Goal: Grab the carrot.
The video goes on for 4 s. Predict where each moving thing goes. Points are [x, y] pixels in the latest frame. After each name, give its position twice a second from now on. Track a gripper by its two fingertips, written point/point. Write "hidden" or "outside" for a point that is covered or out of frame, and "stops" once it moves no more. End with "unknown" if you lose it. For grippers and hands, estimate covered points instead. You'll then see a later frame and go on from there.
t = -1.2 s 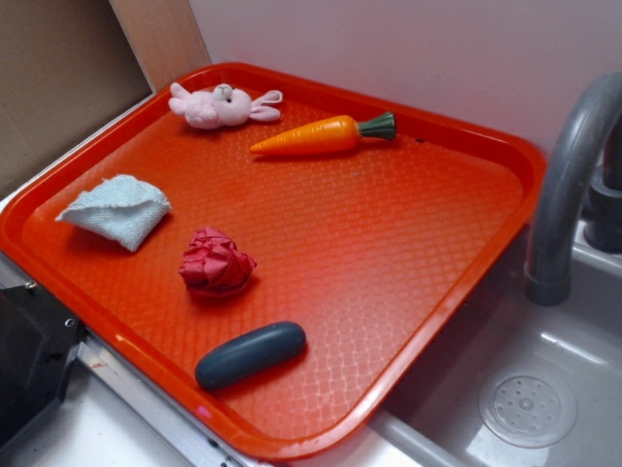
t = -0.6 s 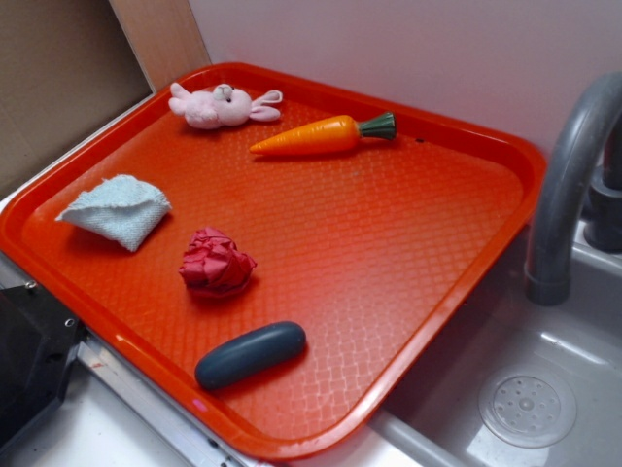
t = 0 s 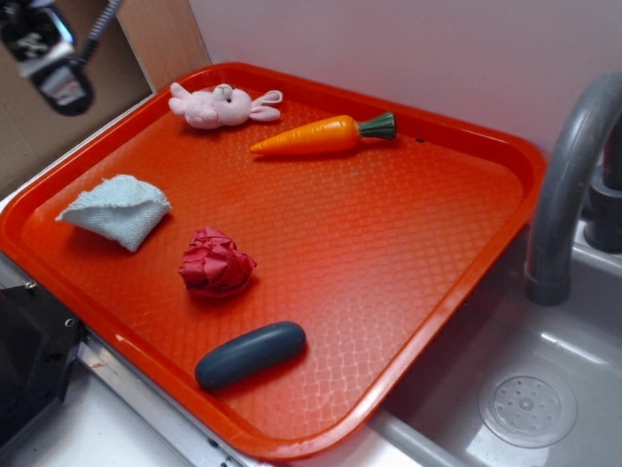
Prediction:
orange toy carrot: [326, 135] [326, 135] [326, 135] [326, 135] [325, 136] [325, 137] [292, 117] [205, 58] [154, 23]
robot's right gripper: [69, 41]/[90, 80] [174, 62]/[189, 102] [229, 81]/[245, 120] [274, 112]/[287, 151] [293, 128]/[305, 168] [301, 135]/[311, 166] [287, 142]/[296, 167] [167, 55]/[189, 71] [110, 25]/[137, 38]

